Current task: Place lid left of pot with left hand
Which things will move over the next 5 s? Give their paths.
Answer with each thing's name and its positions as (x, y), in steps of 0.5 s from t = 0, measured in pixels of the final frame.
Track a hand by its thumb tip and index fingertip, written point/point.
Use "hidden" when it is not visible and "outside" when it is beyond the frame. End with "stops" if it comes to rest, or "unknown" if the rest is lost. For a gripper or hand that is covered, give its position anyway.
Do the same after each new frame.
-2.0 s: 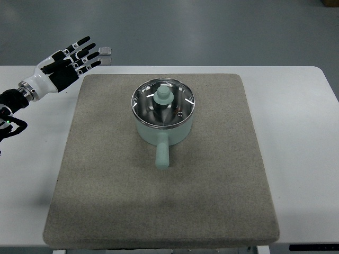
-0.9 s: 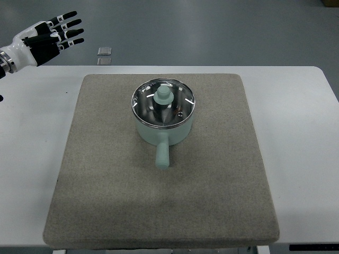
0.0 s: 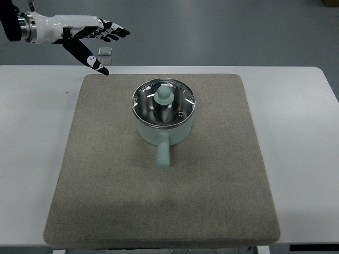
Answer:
white and black robot hand: (108, 74)/(129, 33) (126, 95)/(162, 63) (139, 102)/(178, 77) (145, 103)/(178, 84) (150, 104)/(177, 90) (154, 103)/(176, 93) (155, 101)/(173, 94) (157, 97)/(171, 93) (156, 96)/(170, 93) (156, 96)/(169, 92) (155, 92)/(168, 88)

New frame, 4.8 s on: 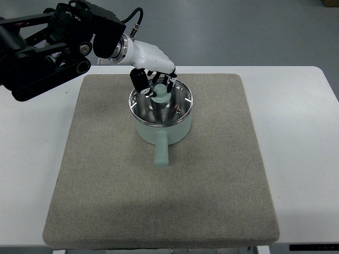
glass lid with mint green knob: (161, 101) (160, 92) (110, 75) (99, 95) (92, 112) (94, 113) stops
white and black robot hand: (156, 96)/(168, 92) (154, 86)/(167, 82) (103, 70)/(116, 64) (93, 90)/(105, 84) (85, 109)/(96, 102) (87, 115)/(111, 87) (99, 94)/(111, 54) (95, 61)/(96, 28) (77, 37)/(81, 17) (59, 27)/(67, 16) (53, 36)/(61, 27)

